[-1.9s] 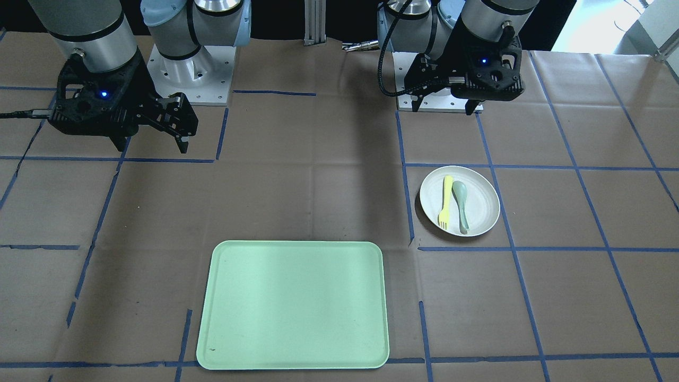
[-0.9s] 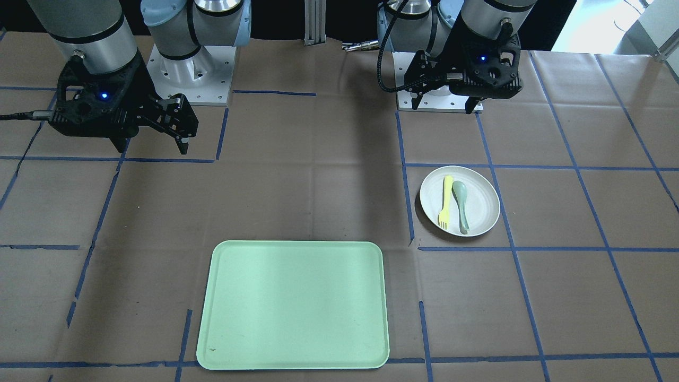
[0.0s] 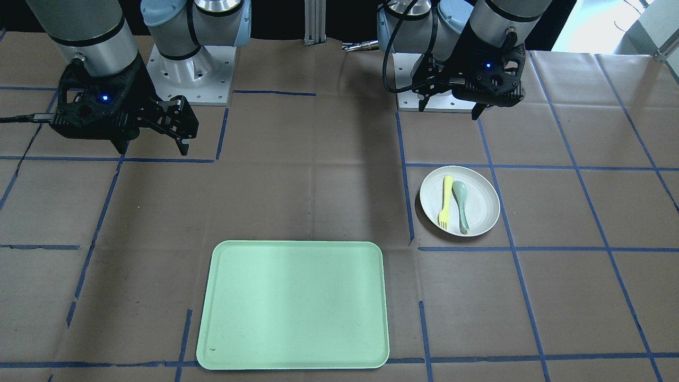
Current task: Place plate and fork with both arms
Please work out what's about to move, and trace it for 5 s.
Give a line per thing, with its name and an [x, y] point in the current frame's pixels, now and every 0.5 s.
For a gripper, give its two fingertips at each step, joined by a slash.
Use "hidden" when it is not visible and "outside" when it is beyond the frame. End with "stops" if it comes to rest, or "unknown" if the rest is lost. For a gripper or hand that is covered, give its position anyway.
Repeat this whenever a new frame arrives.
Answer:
white round plate: [459, 201] [459, 201] [459, 201] [459, 201] [459, 201] [459, 201] [459, 201] [457, 199] [453, 195] [455, 192] [435, 204]
robot's left gripper: [471, 117]/[423, 109] [501, 134]/[456, 122] [516, 165]/[478, 150] [516, 190]/[484, 175] [510, 210]/[486, 193] [505, 214]/[485, 195] [498, 214]/[482, 198] [489, 209]/[484, 203] [487, 206]/[485, 205] [486, 206]/[485, 205] [481, 208]/[479, 207]

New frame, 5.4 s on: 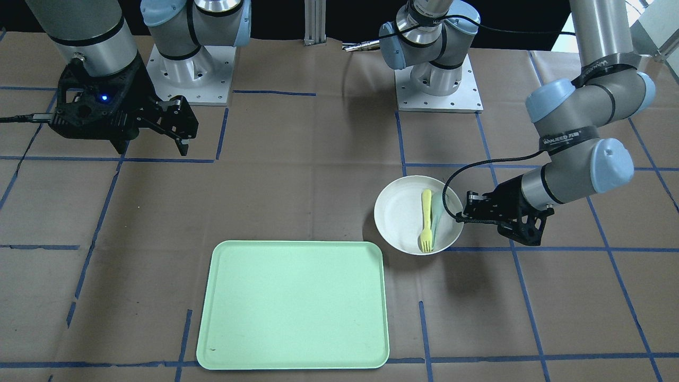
white round plate: [419, 214] [362, 246] [317, 275] [309, 291] [301, 307] stops
yellow plastic fork: [426, 221] [366, 252] [319, 279] [310, 295] [300, 312] stops
grey-green spoon: [436, 219] [380, 251] [335, 279] [326, 296] [317, 313] stops
robot's left gripper: [460, 218]/[458, 217] [411, 236]/[409, 236] [361, 272]/[358, 272] [350, 303]/[347, 302] [349, 302]/[339, 301] [383, 275]/[348, 270] [432, 206]/[387, 202] [452, 111]/[404, 105] [457, 87]/[409, 81] [468, 96]/[419, 90] [469, 103]/[420, 95]
robot's right gripper: [184, 153]/[127, 152] [184, 153]/[127, 152] [184, 153]/[127, 152] [184, 153]/[127, 151] [184, 153]/[127, 151] [184, 153]/[127, 152] [186, 159]/[130, 158] [205, 187]/[149, 189] [258, 230]/[202, 231] [304, 271]/[253, 269] [311, 290]/[265, 288]

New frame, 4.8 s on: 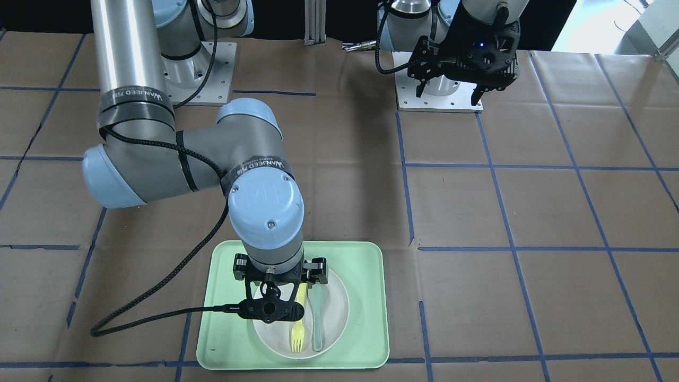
robot's right gripper: [309, 284]/[261, 281] [313, 300]/[270, 298] [311, 306]/[276, 304] [306, 307]/[284, 306] [308, 307]/[287, 306] [307, 307]/[287, 306] [307, 308]/[288, 307] [306, 308]/[290, 307] stops

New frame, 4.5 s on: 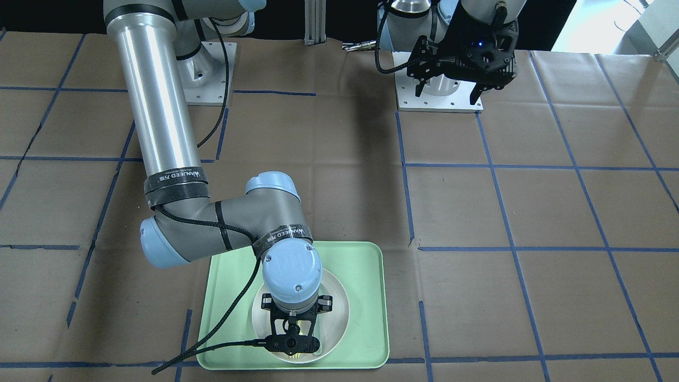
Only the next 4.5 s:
yellow plastic fork: [298, 317] [288, 307] [278, 297] [264, 297] [248, 302] [232, 307] [227, 309] stops
robot's right gripper: [303, 313]/[296, 313] [302, 309]/[294, 309] [290, 289]/[282, 289] [254, 280]/[246, 279] [236, 293]/[228, 292] [238, 304]/[230, 304] [238, 302]/[220, 301] [238, 278]/[193, 277] [205, 231]/[156, 231] [191, 156]/[136, 154]

